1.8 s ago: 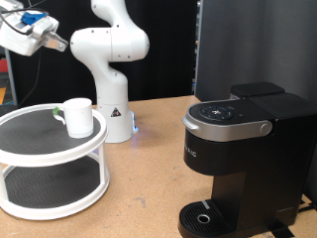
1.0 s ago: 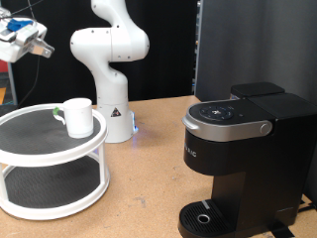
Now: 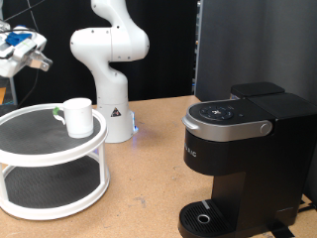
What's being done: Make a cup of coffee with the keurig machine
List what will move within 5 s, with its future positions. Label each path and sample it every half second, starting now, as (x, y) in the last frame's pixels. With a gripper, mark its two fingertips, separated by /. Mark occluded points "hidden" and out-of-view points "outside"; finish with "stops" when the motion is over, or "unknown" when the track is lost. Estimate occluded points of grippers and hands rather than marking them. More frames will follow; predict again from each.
white mug with green tape on handle: (77, 118) (77, 118) (77, 118) (77, 118) (77, 118) (77, 118) (77, 118) (77, 118) (77, 117) (76, 109) (73, 90)
gripper: (49, 61)/(49, 60) (52, 77)/(52, 77) (56, 89)/(56, 89) (56, 97)/(56, 97) (53, 102)/(59, 97) (52, 113)/(63, 101) (55, 118)/(64, 106) (56, 119)/(64, 109) (59, 117)/(62, 113) (60, 115)/(61, 114) (57, 98)/(58, 97)

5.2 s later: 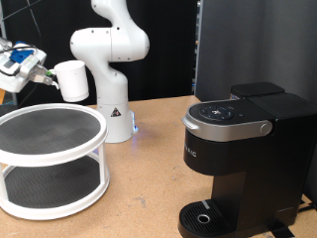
white mug with green tape on handle: (71, 81) (95, 98) (120, 112) (143, 116) (152, 120) (150, 137) (151, 149) (153, 158) (156, 167) (161, 175) (169, 175)
gripper: (54, 87)/(55, 85) (58, 85)/(59, 84) (85, 105)/(86, 104) (117, 113)/(118, 112) (132, 115)/(133, 114) (132, 126)/(133, 124) (131, 140)/(132, 139) (133, 148)/(134, 147) (134, 158)/(136, 156) (139, 165)/(140, 163) (147, 170)/(148, 168)

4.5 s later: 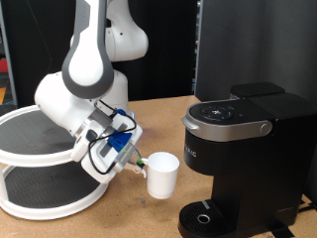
white mug with green tape on handle: (161, 175) (169, 175) (178, 176) (185, 181) (192, 188) (196, 193) (200, 199) (202, 202) stops
gripper: (139, 165)/(140, 163) (147, 170)/(148, 168) (154, 171)/(155, 169) (162, 172)/(163, 170) (169, 178)/(170, 176) (174, 183)/(175, 181) (178, 189)/(179, 187) (182, 192)/(183, 190) (182, 196)/(185, 188) (178, 195)/(185, 173) (164, 175)/(171, 152)

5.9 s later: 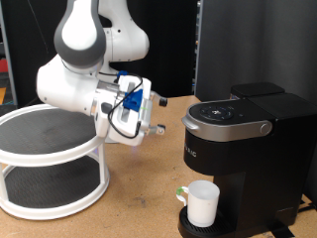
gripper: (163, 144)/(166, 121) (164, 124)/(166, 101) (178, 94)/(175, 76) (187, 62)/(182, 48) (190, 50)/(185, 36) (196, 70)/(186, 60) (192, 79)/(178, 68) (187, 81)/(169, 70) (184, 88)/(164, 76) (207, 78)/(184, 66) (210, 80)/(188, 66)

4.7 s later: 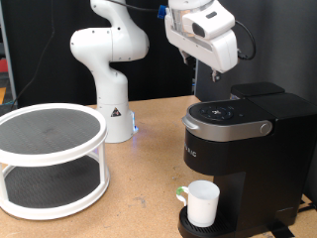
gripper: (215, 76)/(193, 63) (205, 81)/(182, 66) (219, 66)/(197, 53) (229, 65)/(207, 52) (250, 59)/(226, 50) (245, 57)/(221, 46) (237, 73)/(215, 59) (228, 89)/(214, 79) (218, 102)/(216, 101) (212, 110)/(212, 110) (212, 114)/(212, 114)

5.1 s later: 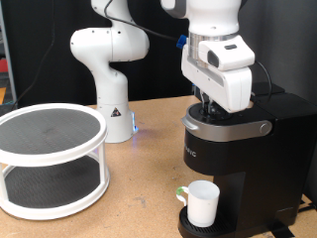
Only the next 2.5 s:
gripper: (212, 114)/(212, 114) (207, 108)/(207, 108) (210, 109)/(209, 109) stops

